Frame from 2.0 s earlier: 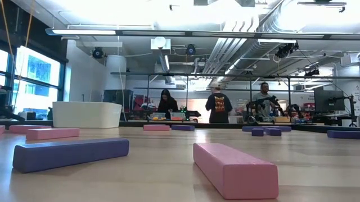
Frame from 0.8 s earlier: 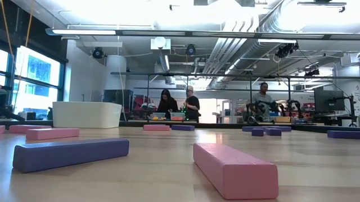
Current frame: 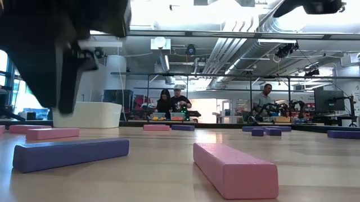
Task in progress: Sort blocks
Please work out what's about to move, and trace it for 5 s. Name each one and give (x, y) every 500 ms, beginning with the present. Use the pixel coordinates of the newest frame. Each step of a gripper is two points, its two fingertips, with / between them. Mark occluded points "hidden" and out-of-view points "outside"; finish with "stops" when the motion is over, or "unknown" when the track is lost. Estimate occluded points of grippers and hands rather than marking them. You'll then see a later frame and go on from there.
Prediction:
purple block: (71, 155) (71, 155) (71, 155) (71, 155) (71, 155) (71, 155) (67, 152) (59, 148) (49, 143) (63, 108) (71, 88)
robot's left gripper: (65, 114)/(51, 109) (131, 76)/(139, 53) (167, 59)/(178, 30) (169, 62)/(182, 31) (160, 64)/(184, 18) (83, 96)/(106, 73) (78, 141)/(99, 131) (66, 155)/(82, 158) (55, 142)/(62, 153) (58, 147)/(59, 151) outside
robot's right gripper: outside/(275, 17) (283, 4)/(285, 24) outside/(290, 22) (288, 2)/(286, 22) (287, 2)/(285, 22) (283, 3)/(282, 22) (282, 1)/(281, 21) (280, 1)/(279, 21) (279, 1)/(279, 21) stops

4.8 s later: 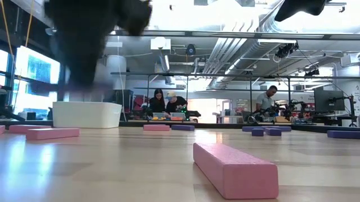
purple block: (344, 135) (344, 135) (344, 135) (344, 135) (344, 135) (344, 135) (344, 135) (347, 135) (320, 118) (237, 59) (180, 17)
robot's left gripper: (87, 88)/(88, 86) outside outside outside outside (166, 35)/(172, 14) (169, 33)/(173, 12) (170, 24)/outside outside (133, 37)/(137, 22) (162, 40)/(171, 37)
robot's right gripper: (277, 2)/(277, 21) (276, 2)/(277, 21) (266, 2)/(268, 21) outside/(240, 6) (276, 92)/(288, 96) (346, 116)/(348, 117) (340, 129)/(341, 127) (347, 145)/(349, 143) (313, 118)/(313, 118) (195, 36)/(195, 36) (184, 10)/(184, 10)

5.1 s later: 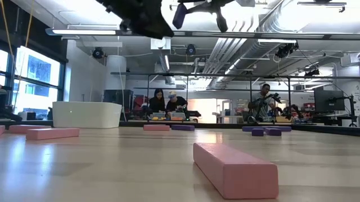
purple block: (179, 16) (173, 12) (170, 11) (149, 16) hidden hidden hidden hidden hidden hidden hidden
purple block: (273, 132) (273, 132) (273, 132) (273, 132) (273, 132) (273, 132) (273, 132) (273, 132) (275, 132) (278, 129) (274, 114)
robot's left gripper: (162, 37)/(172, 34) (166, 26)/(177, 21) (176, 23)/(177, 23) (161, 33)/(162, 33) outside outside outside (98, 36)/(105, 23) (116, 40)/(123, 28) (117, 45)/(123, 33) (118, 44)/(123, 31)
robot's right gripper: (184, 10)/(184, 10) (178, 8)/(178, 8) (176, 6)/(176, 6) (186, 0)/(191, 12) (184, 17)/(191, 30) (183, 22)/(190, 35) (196, 41)/(204, 52) (249, 115)/(262, 120) (266, 124)/(283, 125) (274, 134)/(293, 135) (278, 134)/(293, 136)

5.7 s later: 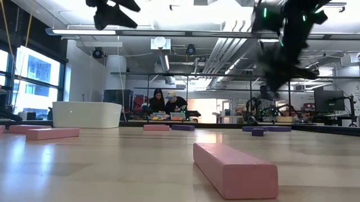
purple block: (269, 93) (246, 55) (222, 17) (219, 11) (221, 8) (218, 15) (197, 23) (129, 20) hidden hidden hidden
robot's left gripper: (137, 27)/(139, 13) (180, 27)/(178, 30) (200, 26)/(197, 24) (212, 7)/(208, 0) (214, 8)/(211, 2) (217, 7)/(215, 3) (193, 30)/(192, 28) (105, 3)/(103, 1) outside outside outside
robot's right gripper: (269, 99)/(270, 99) (207, 27)/(207, 28) (211, 19)/(211, 19) (214, 20)/(214, 21) (217, 15)/(217, 16) (214, 13)/(214, 13) (201, 12)/(201, 15) (199, 9)/(198, 26) (191, 19)/(192, 33) (191, 26)/(193, 39) (193, 31)/(195, 43)

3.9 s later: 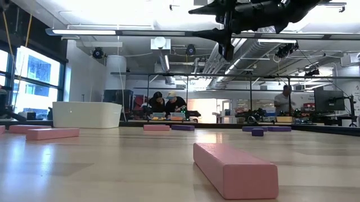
purple block: (258, 132) (258, 132) (258, 132) (258, 132) (258, 132) (258, 132) (257, 132) (256, 132) (254, 133) (265, 133) (273, 134)
robot's left gripper: outside outside outside (99, 31)/(104, 21) (107, 36)/(112, 26) (112, 34)/(115, 23) (112, 34)/(115, 23) (112, 34)/(115, 23) (111, 34)/(115, 22) (121, 22)/(125, 9) (121, 21)/(124, 7)
robot's right gripper: (191, 19)/(192, 32) (191, 27)/(193, 39) (192, 27)/(193, 40) (232, 96)/(239, 97) (255, 120)/(266, 122) (249, 131)/(260, 132) (250, 114)/(261, 115) (255, 128)/(268, 130) (251, 132)/(262, 133) (266, 119)/(274, 120) (272, 119)/(286, 120)

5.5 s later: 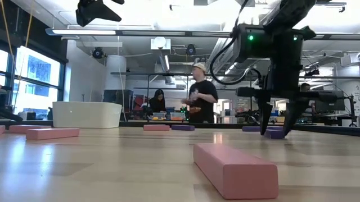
purple block: (273, 134) (274, 134) (208, 26) (200, 1) (200, 3) (181, 4) (104, 23) (57, 35) hidden hidden hidden
robot's left gripper: (121, 20)/(123, 5) (125, 17)/(128, 3) (163, 0)/outside (191, 2)/(186, 7) outside/(200, 2) outside/(208, 0) (151, 44)/(150, 44) outside outside outside (89, 23)/(93, 8)
robot's right gripper: (269, 134)/(283, 136) (275, 138)/(279, 138) (207, 35)/(207, 35) (201, 3)/(201, 4) (200, 4)/(200, 5) (200, 3)/(201, 7) outside/(212, 1) (192, 34)/(196, 50) (178, 34)/(181, 51) (179, 45)/(183, 59) (183, 109)/(191, 110)

